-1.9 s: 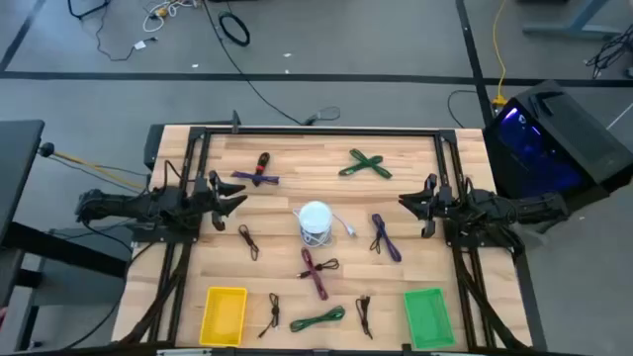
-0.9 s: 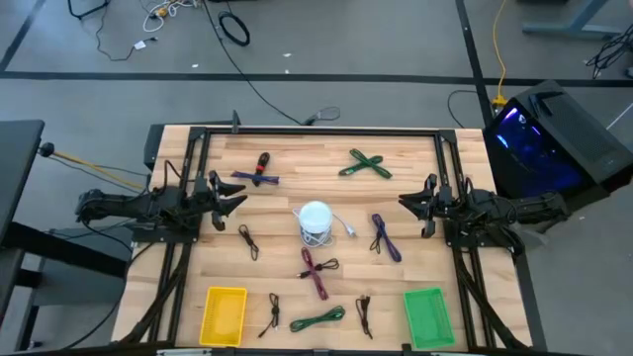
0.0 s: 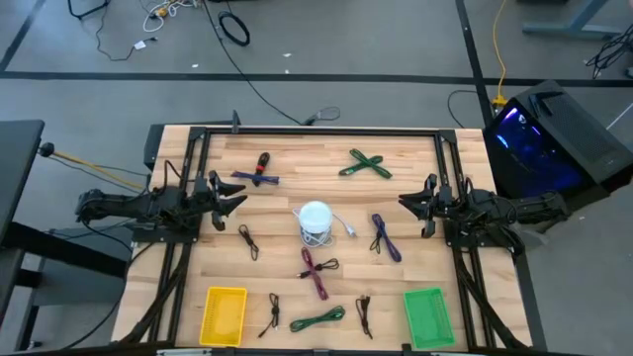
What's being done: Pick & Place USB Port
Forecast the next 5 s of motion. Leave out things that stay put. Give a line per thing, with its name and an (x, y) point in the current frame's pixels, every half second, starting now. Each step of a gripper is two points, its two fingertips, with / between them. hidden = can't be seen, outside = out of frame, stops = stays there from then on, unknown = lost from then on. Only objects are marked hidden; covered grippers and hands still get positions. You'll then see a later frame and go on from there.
robot's right gripper: (398, 201)/(399, 197) (398, 201)/(399, 197) (400, 197)/(401, 193) (418, 179)/(418, 176) (384, 143)/(387, 139) (387, 152)/(389, 150) (383, 162)/(384, 161) (374, 174)/(382, 166) (373, 174)/(383, 164) (376, 172)/(386, 163) (379, 172)/(386, 165)

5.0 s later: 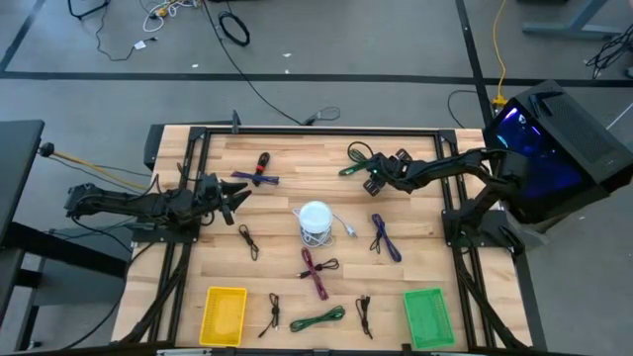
green bundled cable: (371, 164) (375, 162) (365, 154) (347, 171) (337, 198) (344, 226) (359, 253) (386, 281) (411, 303) (423, 311) (426, 313)
robot's left gripper: (248, 184)/(252, 192) (248, 184)/(252, 192) (247, 182)/(251, 188) (249, 185)/(252, 192) (249, 185)/(252, 192) (249, 185)/(252, 192) (249, 185)/(252, 192) (249, 185)/(252, 192) (250, 187)/(252, 194) (254, 200)/(254, 208) (254, 200)/(254, 208)
robot's right gripper: (379, 172)/(386, 165) (381, 170)/(381, 170) (369, 162)/(369, 162) (353, 175)/(353, 175) (343, 209)/(343, 209) (350, 237)/(350, 237) (366, 264)/(366, 263) (395, 298)/(395, 298) (427, 327)/(427, 327) (435, 324)/(436, 324) (436, 328)/(436, 328)

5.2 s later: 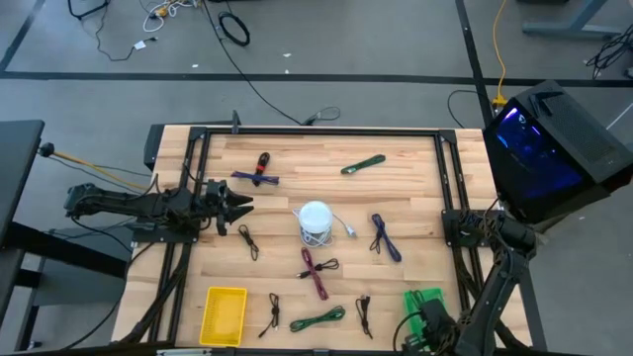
robot's right gripper: (434, 331)/(439, 329) (433, 318)/(445, 314) (401, 270)/(409, 265) (393, 207)/(401, 202) (355, 169)/(361, 165) (348, 163)/(354, 161) (349, 169)/(353, 164) (351, 174)/(355, 166) (349, 174)/(354, 164) (351, 171)/(352, 169) (344, 158)/(344, 157)

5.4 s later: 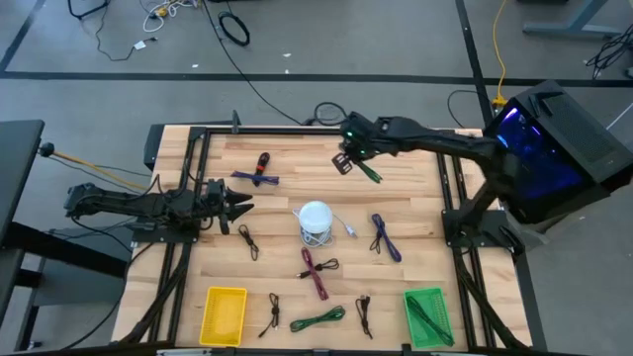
green bundled cable: (363, 166) (394, 216) (424, 265) (432, 303) (428, 311) (426, 319) stops
robot's right gripper: (349, 154)/(349, 153) (388, 186)/(389, 185) (406, 241)/(407, 240) (425, 286)/(426, 286) (423, 307)/(424, 307) (424, 316)/(425, 315) (424, 305)/(433, 302) (423, 279)/(433, 276) (389, 247)/(401, 241) (393, 238)/(405, 232) (382, 241)/(393, 236)

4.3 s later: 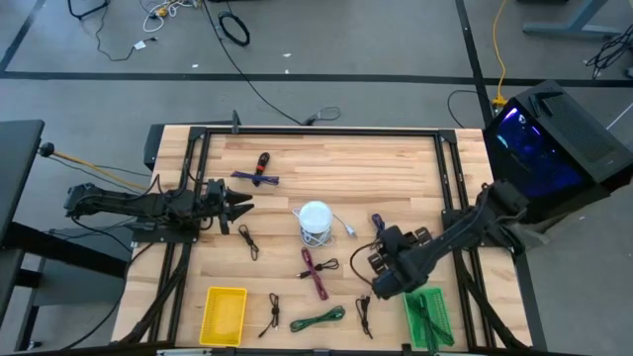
purple bundled cable: (387, 237) (387, 237) (387, 237) (390, 244) (393, 250) (404, 274) (419, 306) (421, 318) hidden hidden hidden
robot's right gripper: (388, 242)/(400, 236) (388, 237)/(399, 231) (382, 241)/(391, 236) (382, 238)/(382, 238) (390, 256)/(390, 256) (407, 282)/(407, 281) (430, 325)/(430, 325) (425, 330)/(425, 330) (425, 330)/(426, 330) (421, 334)/(421, 334) (419, 332)/(425, 331)

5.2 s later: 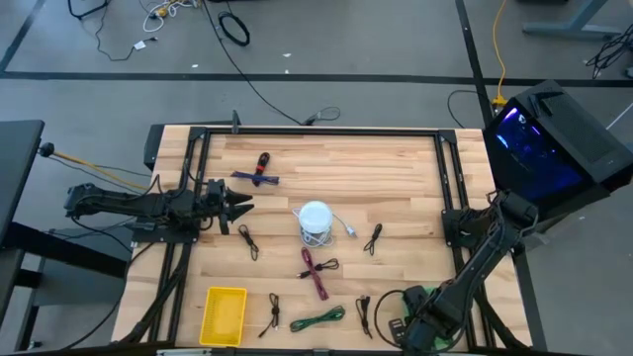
purple bundled cable: (255, 178) (255, 178) (255, 178) (255, 178) (255, 178) hidden hidden (262, 191) (258, 190) (251, 187) (251, 186)
robot's left gripper: (253, 198)/(254, 206) (253, 198)/(254, 206) (251, 191)/(254, 199) (255, 176)/(258, 186) (268, 174)/(270, 184) (271, 175)/(271, 185) (268, 170)/(270, 179) (272, 179)/(273, 181) (266, 177)/(270, 187) (275, 181)/(275, 181) (260, 171)/(267, 180)
robot's right gripper: (416, 332)/(423, 330) (398, 293)/(404, 290) (360, 250)/(366, 245) (345, 237)/(349, 231) (341, 237)/(344, 231) (340, 239)/(343, 233) (339, 241)/(342, 234) (339, 241)/(342, 235) (339, 242)/(342, 235) (339, 244)/(342, 237) (342, 250)/(344, 243)

